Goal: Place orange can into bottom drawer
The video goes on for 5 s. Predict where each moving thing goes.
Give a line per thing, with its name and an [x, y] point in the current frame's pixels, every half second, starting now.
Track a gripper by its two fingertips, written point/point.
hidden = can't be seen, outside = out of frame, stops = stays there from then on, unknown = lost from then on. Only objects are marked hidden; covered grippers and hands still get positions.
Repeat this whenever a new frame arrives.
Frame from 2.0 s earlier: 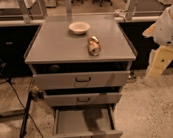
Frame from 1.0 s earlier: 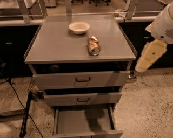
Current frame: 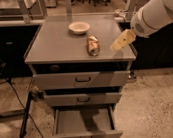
robot gripper: [112, 49]/[134, 27] [108, 51]/[129, 30] [100, 52]/[121, 33] [91, 52]/[113, 35] [85, 51]/[107, 36] [82, 51]/[103, 37] [79, 51]/[101, 39] [81, 51]/[100, 40] [84, 50]/[99, 42] [86, 49]/[97, 42] [87, 49]/[96, 41]

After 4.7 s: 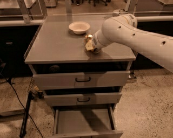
crumpled orange can: [93, 44] [93, 43] [97, 41] [104, 39] [105, 35] [105, 42] [112, 53] [121, 66] [123, 71] [121, 77] [118, 91]
robot gripper: [87, 49]/[96, 42] [87, 48]/[96, 41] [92, 47]/[100, 38] [99, 46]/[108, 35] [101, 42]/[109, 30] [103, 50]/[110, 37] [113, 61]/[116, 47] [124, 73]/[122, 58] [126, 79]/[123, 63] [124, 85]/[120, 70] [121, 98]/[117, 84]

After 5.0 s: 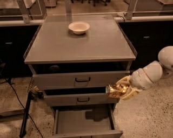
crumpled orange can: [118, 91] [115, 98] [111, 104] [107, 108] [102, 113] [102, 112] [101, 112] [99, 113] [96, 114] [96, 115] [96, 116]
robot gripper: [121, 98]/[117, 84] [118, 106]/[114, 92] [114, 111]/[110, 97] [110, 115]/[106, 102] [104, 120]/[101, 108] [104, 118]/[101, 106] [103, 118]/[100, 106] [100, 118]/[98, 108] [98, 120]/[96, 109] [98, 120]/[96, 110] [97, 122]/[95, 111]

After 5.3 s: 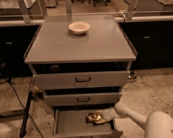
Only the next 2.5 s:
crumpled orange can: [95, 118] [92, 119] [89, 119] [88, 119] stops
robot gripper: [96, 123]/[95, 112] [93, 124]/[92, 114] [91, 124]/[90, 114] [89, 124]/[89, 114] stops

